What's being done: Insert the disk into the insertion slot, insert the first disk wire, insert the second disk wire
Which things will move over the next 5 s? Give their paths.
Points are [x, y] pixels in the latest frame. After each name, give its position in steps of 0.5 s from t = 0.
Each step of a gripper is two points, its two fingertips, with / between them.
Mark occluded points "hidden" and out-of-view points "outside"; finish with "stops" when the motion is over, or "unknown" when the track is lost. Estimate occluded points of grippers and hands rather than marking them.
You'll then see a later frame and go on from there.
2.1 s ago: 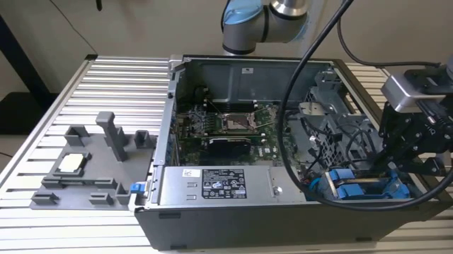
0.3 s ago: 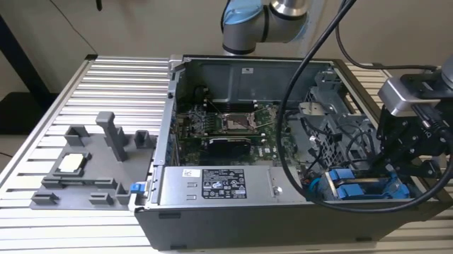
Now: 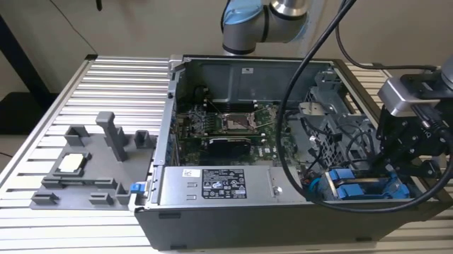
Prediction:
gripper: [375, 165]/[378, 170] [375, 162]/[380, 171] [381, 156]/[386, 165] [387, 150]/[392, 159] [392, 143]/[398, 152] [393, 143]/[399, 152] [393, 142]/[399, 151] [389, 137]/[394, 146] [383, 129]/[388, 137] [378, 123]/[383, 131] [375, 123]/[380, 130]

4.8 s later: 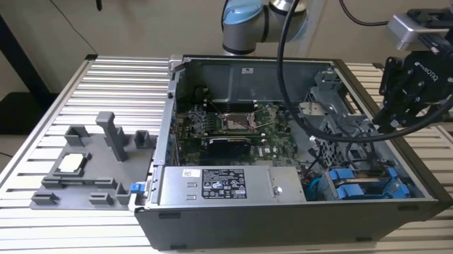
gripper: [377, 123]/[382, 130] [371, 123]/[376, 131] [360, 123]/[365, 131] [348, 124]/[352, 131] [339, 124]/[343, 132] [338, 125]/[342, 133] [337, 126]/[341, 134] [335, 125]/[339, 133] [333, 128]/[337, 135] stops

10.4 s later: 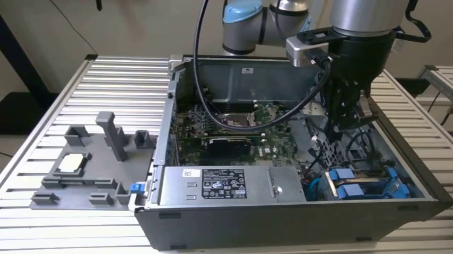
black disk cable with connector: [319, 130] [320, 131] [323, 133] [326, 136] [329, 138] [332, 139] [335, 139] [338, 138] stops
gripper: [331, 134]/[333, 137] [332, 135]/[333, 137] [335, 140]/[336, 142] [338, 147]/[340, 150] [343, 153]/[345, 156] [348, 156]/[350, 159] [353, 157]/[355, 159] [358, 158]/[360, 160] [361, 158]/[363, 161] [356, 152]/[358, 155] [358, 157]/[360, 160]

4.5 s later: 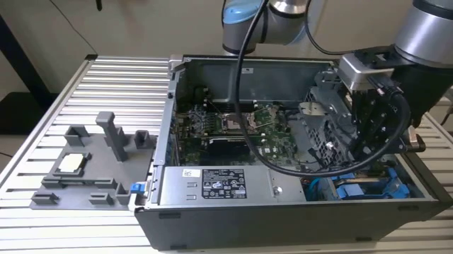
gripper: [356, 152]/[358, 155] [358, 157]/[360, 160] [361, 161]/[363, 165] stops

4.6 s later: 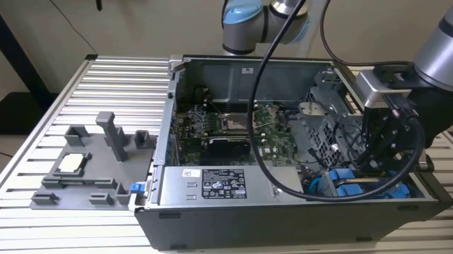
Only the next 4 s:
gripper: [363, 164]/[364, 167] [362, 163]/[364, 167] [362, 165]/[364, 168] [362, 166]/[363, 169] [362, 165]/[363, 169] [362, 165]/[363, 169] [361, 163]/[365, 170] [365, 158]/[369, 166] [370, 152]/[375, 160]

